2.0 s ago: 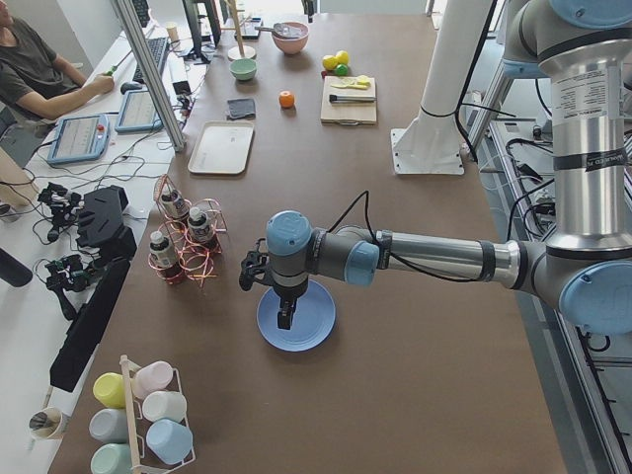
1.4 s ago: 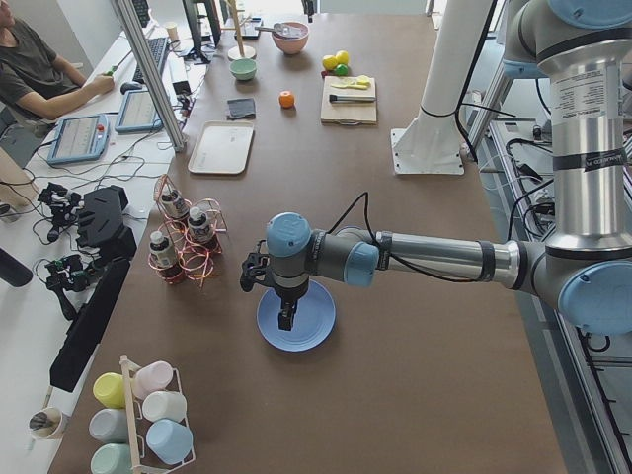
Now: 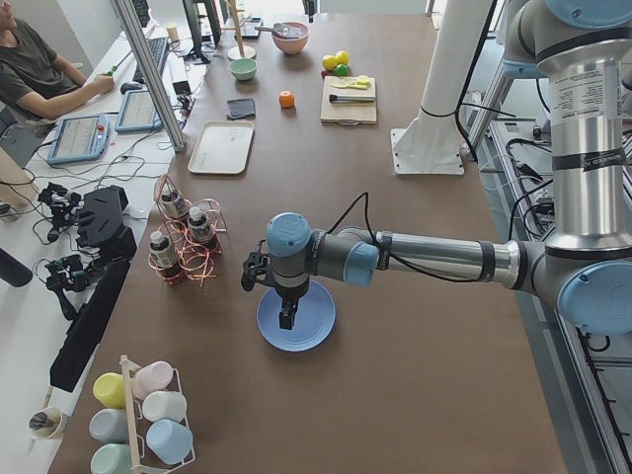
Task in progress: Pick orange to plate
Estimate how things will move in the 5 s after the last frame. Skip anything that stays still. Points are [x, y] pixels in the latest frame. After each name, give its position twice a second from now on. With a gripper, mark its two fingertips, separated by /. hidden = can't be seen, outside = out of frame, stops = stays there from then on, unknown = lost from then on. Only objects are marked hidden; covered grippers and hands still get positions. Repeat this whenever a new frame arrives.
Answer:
robot's left gripper: [290, 323]/[298, 292] [293, 316]/[300, 283] [292, 319]/[300, 287] [292, 319]/[299, 287] [293, 321]/[301, 289] [294, 340]/[303, 307] [282, 362]/[291, 329] [270, 368]/[279, 336] [273, 367]/[282, 337] [276, 363]/[285, 336] [281, 355]/[285, 345]
robot's right gripper: [311, 24]/[306, 17] [311, 26]/[307, 18] [312, 27]/[307, 19] [312, 27]/[307, 19] [312, 28]/[307, 20] [312, 30]/[307, 23] [312, 32]/[307, 24] [314, 34]/[308, 27] [314, 36]/[309, 29] stops

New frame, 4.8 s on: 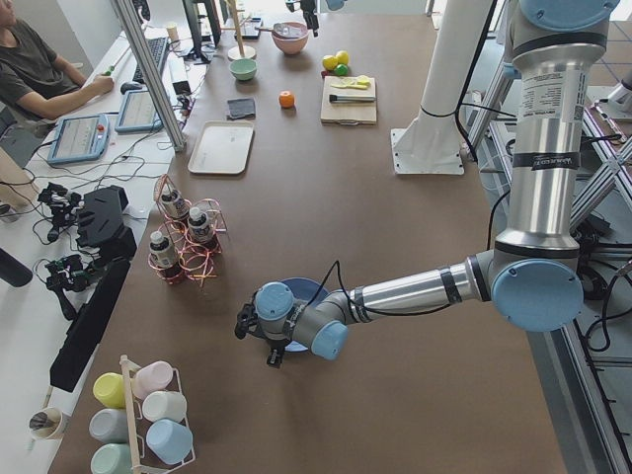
blue plate: [296, 315] [293, 307] [290, 281] [289, 226] [294, 176] [306, 157] [317, 145] stops
robot's left gripper: [278, 361]/[285, 339] [282, 350]/[283, 348] [276, 319]/[277, 317] [287, 254]/[287, 253] [302, 201]/[301, 200] [315, 169]/[315, 168] [326, 165]/[325, 164] [330, 167]/[328, 162] [333, 171]/[327, 154] stops
robot's right gripper: [315, 38]/[309, 32] [315, 38]/[309, 32] [310, 39]/[304, 32] [303, 52]/[297, 44] [300, 68]/[293, 59] [296, 77]/[290, 68] [293, 82]/[288, 72] [293, 86]/[288, 75] [288, 95]/[284, 85] [288, 104]/[284, 93] [288, 107]/[285, 98]

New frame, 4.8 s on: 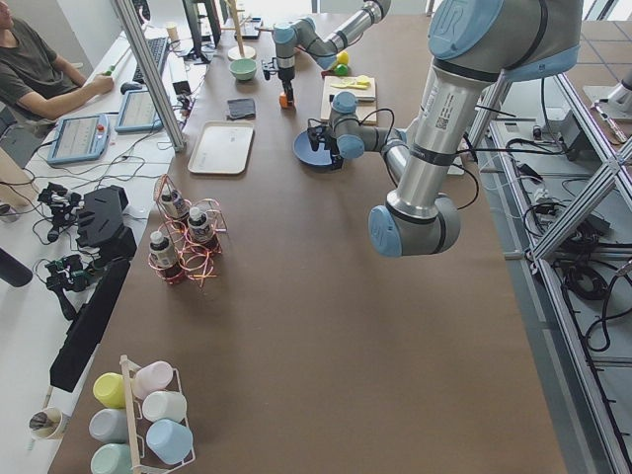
orange: [286, 99] hidden hidden hidden hidden hidden hidden hidden [320, 144] stops
robot's left gripper: [333, 170]/[327, 152] [328, 169]/[322, 150] [307, 177]/[304, 157] [294, 192]/[293, 172] [294, 191]/[293, 171] [294, 190]/[293, 169] [286, 203]/[287, 182] [275, 253]/[283, 228] [296, 319]/[306, 288] [302, 333]/[310, 300] [305, 334]/[312, 301]
robot's right gripper: [289, 106]/[285, 96] [287, 105]/[284, 97] [311, 126]/[310, 117] [323, 146]/[322, 135] [321, 151]/[321, 140] [318, 148]/[318, 135] [299, 103]/[300, 93] [300, 56]/[296, 46] [315, 21]/[311, 12] [320, 17]/[316, 9] [320, 19]/[316, 12]

